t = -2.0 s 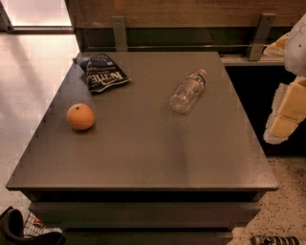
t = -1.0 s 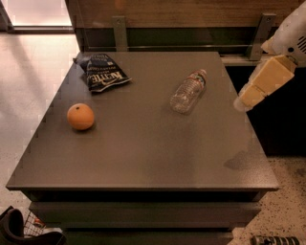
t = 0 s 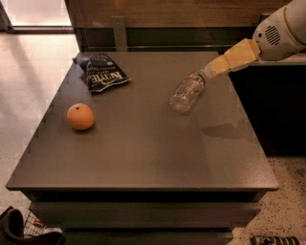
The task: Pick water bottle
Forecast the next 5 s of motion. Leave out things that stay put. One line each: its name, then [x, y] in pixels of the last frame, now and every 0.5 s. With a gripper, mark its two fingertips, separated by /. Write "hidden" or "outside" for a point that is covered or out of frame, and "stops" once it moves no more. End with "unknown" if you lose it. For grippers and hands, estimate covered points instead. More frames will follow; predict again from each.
clear plastic water bottle: [189, 92] [189, 92] [189, 92] [189, 92] [189, 92] [189, 92] [189, 92] [189, 92] [189, 93] [201, 94] [200, 93]
robot gripper: [207, 72]/[266, 53] [205, 72]/[266, 53] [200, 67]/[265, 61] [193, 64]/[261, 70] [185, 66]/[251, 76] [172, 71]/[234, 82] [163, 74]/[221, 86] [171, 79]/[225, 92] [179, 85]/[229, 97] [188, 91]/[215, 97] [190, 89]/[212, 96]

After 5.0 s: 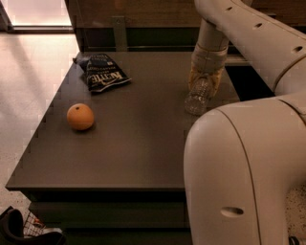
clear plastic water bottle: [200, 93] [201, 89] [209, 73] [216, 57] [218, 44] [216, 43] [208, 54] [202, 60] [199, 57] [203, 52] [202, 53]
robot gripper: [190, 89]/[212, 96] [191, 85]/[213, 91] [197, 67]/[220, 73] [202, 50]/[225, 56] [203, 39]/[223, 45] [202, 39]/[216, 42] [193, 54]/[205, 52] [187, 61]/[198, 57] [186, 57]/[197, 52] [190, 52]/[201, 47] [189, 56]/[201, 48]

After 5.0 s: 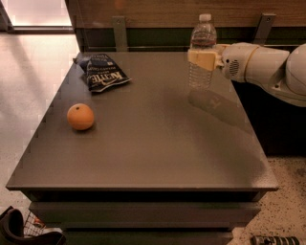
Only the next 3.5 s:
clear plastic water bottle: [202, 53] [198, 57] [196, 63] [196, 70] [196, 73] stops
robot gripper: [189, 56]/[201, 48] [185, 60]/[199, 50] [184, 67]/[198, 56] [184, 72]/[199, 61] [185, 75]/[199, 64] [185, 75]/[200, 64] [184, 75]/[200, 64] [177, 84]/[202, 60]

